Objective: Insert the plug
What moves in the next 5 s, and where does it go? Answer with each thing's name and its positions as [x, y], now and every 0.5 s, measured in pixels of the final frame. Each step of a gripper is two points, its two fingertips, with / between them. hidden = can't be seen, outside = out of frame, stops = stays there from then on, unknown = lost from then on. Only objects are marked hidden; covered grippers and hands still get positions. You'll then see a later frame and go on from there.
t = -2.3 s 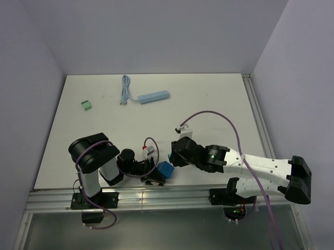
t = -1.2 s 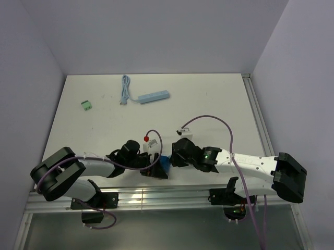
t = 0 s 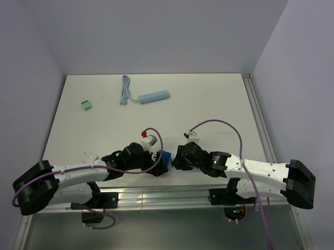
dark blue cube socket: [164, 159] [164, 158] [164, 159] [164, 159] [165, 159] [167, 161] [169, 163] [169, 167] stops
teal plug: [175, 161] [185, 159] [187, 159] [188, 159] [188, 159] [187, 161] [182, 162] [175, 162] [171, 163] stops
robot's left gripper: [155, 163]/[167, 170] [155, 159]/[169, 167] [156, 156]/[171, 165] [156, 157]/[169, 165] [157, 157]/[169, 164] [160, 158]/[169, 164] [161, 161]/[168, 166] [162, 167]/[166, 168] stops
robot's right gripper: [173, 163]/[178, 163] [183, 160]/[188, 160] [186, 159]/[191, 160] [186, 159]/[191, 160] [186, 160]/[191, 161] [186, 161]/[191, 161] [179, 162]/[184, 160] [173, 163]/[178, 161] [170, 167]/[175, 164] stops

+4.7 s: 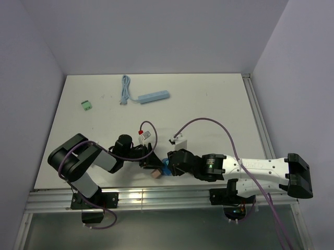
dark blue cube socket: [168, 167] [167, 167] [167, 167] [167, 167] [166, 167] [166, 166] [164, 165] [163, 161] [159, 149] [158, 146] [157, 145]
pink plug: [157, 173] [157, 174] [157, 174] [156, 174] [156, 173] [155, 172] [155, 171] [155, 168] [152, 158] [152, 155] [151, 155]
teal plug: [170, 164] [171, 164] [172, 164] [170, 164] [169, 165] [168, 165] [168, 165] hidden [168, 151] stops
robot's left gripper: [161, 167]/[164, 166] [161, 168]/[164, 166] [161, 168]/[164, 166] [161, 168]/[164, 166] [161, 168]/[163, 166] [160, 167]/[163, 165] [159, 164]/[161, 163] [159, 165]/[163, 164] [152, 148]/[160, 150] [151, 145]/[161, 149] [146, 143]/[162, 148]
robot's right gripper: [169, 166]/[173, 164] [169, 167]/[173, 164] [171, 167]/[176, 164] [169, 167]/[173, 165] [168, 167]/[172, 164] [167, 168]/[171, 164] [165, 166]/[169, 163] [160, 162]/[175, 153] [183, 152]/[197, 149] [188, 155]/[201, 155] [186, 156]/[200, 155]

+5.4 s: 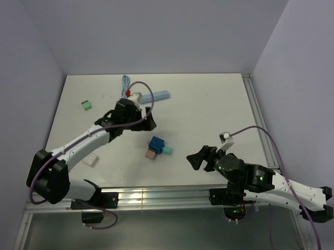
green plug: [87, 105] hidden hidden [87, 105] [88, 106] [110, 107] [139, 111] [153, 124] [156, 124] [157, 125] [160, 125]
robot's left gripper: [140, 125]/[155, 126] [108, 111]/[123, 104] [87, 118]/[101, 108] [80, 108]/[94, 102] [85, 107]/[90, 105] [105, 98]/[111, 95] [144, 121]/[148, 116] [155, 127]/[156, 121] [158, 130]/[158, 123] [159, 130]/[159, 123] [163, 133]/[163, 117]
robot's right gripper: [187, 156]/[201, 156] [179, 152]/[194, 149] [171, 155]/[184, 150] [171, 153]/[184, 149] [173, 151]/[187, 148] [175, 147]/[189, 144] [168, 140]/[182, 135] [155, 132]/[167, 127] [154, 127]/[164, 123] [156, 128]/[159, 127] [157, 127]/[163, 126]

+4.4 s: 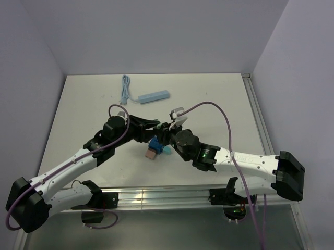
green plug: [157, 125] [160, 125] [167, 127] [166, 129] [159, 130] [157, 134] [158, 136] [157, 137] [156, 138] stops
robot's left gripper: [158, 130]/[159, 123] [162, 133]/[163, 118] [145, 127]/[148, 114] [129, 126]/[139, 122] [120, 125]/[132, 123] [122, 129]/[135, 127] stops
robot's right gripper: [155, 127]/[159, 126] [157, 127]/[162, 125] [168, 129]/[173, 128] [164, 138]/[167, 135] [160, 132]/[164, 129] [156, 139]/[160, 135] [158, 140]/[161, 137] [155, 140]/[158, 137] [155, 141]/[158, 137] stops

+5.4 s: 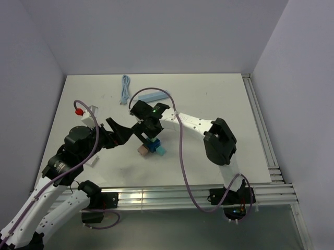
white plug: [90, 159] [90, 159] [90, 159] [90, 159] [90, 158] [102, 140] [126, 128] [145, 135] [151, 138] [155, 137] [160, 136]
robot's left gripper: [119, 133]/[133, 129] [111, 138]/[128, 130] [91, 149]/[104, 135] [85, 165]/[96, 151] [87, 164]/[93, 155] [99, 144]/[105, 135] [131, 127]/[136, 121] [145, 134]/[147, 127] [152, 139]/[153, 131] [155, 140]/[157, 132] [156, 140]/[160, 127]
robot's right gripper: [147, 143]/[159, 132] [166, 141]/[183, 134] [164, 154]/[178, 149] [164, 152]/[177, 146] [168, 149]/[182, 144] [169, 148]/[183, 145] [162, 146]/[173, 141] [147, 148]/[159, 140] [142, 141]/[154, 135] [146, 134]/[152, 132] [150, 135]/[156, 133]

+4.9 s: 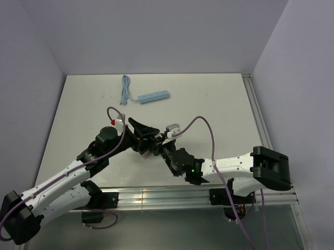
white plug: [156, 137] [170, 133] [183, 134] [193, 136] [195, 137] hidden hidden hidden hidden hidden hidden
light blue power strip: [153, 97] [153, 97] [153, 97] [153, 97] [153, 97] [153, 97] [151, 97] [151, 104] [152, 114] [154, 120] [154, 120]
robot's left gripper: [156, 142]/[159, 130] [140, 118]/[146, 107] [138, 102]/[149, 94] [129, 96]/[139, 87] [128, 100]/[136, 92] [129, 99]/[132, 97] [130, 105]/[131, 105] [133, 114]/[133, 113] [131, 123]/[131, 123] [131, 127]/[135, 124] [128, 126]/[138, 119]
robot's right gripper: [147, 134]/[153, 132] [164, 134]/[170, 132] [183, 133]/[189, 132] [188, 139]/[193, 138] [189, 141]/[194, 140] [177, 121]/[184, 121] [166, 93]/[172, 93] [156, 101]/[160, 99] [158, 107]/[162, 104] [154, 119]/[158, 115] [157, 116]/[161, 113]

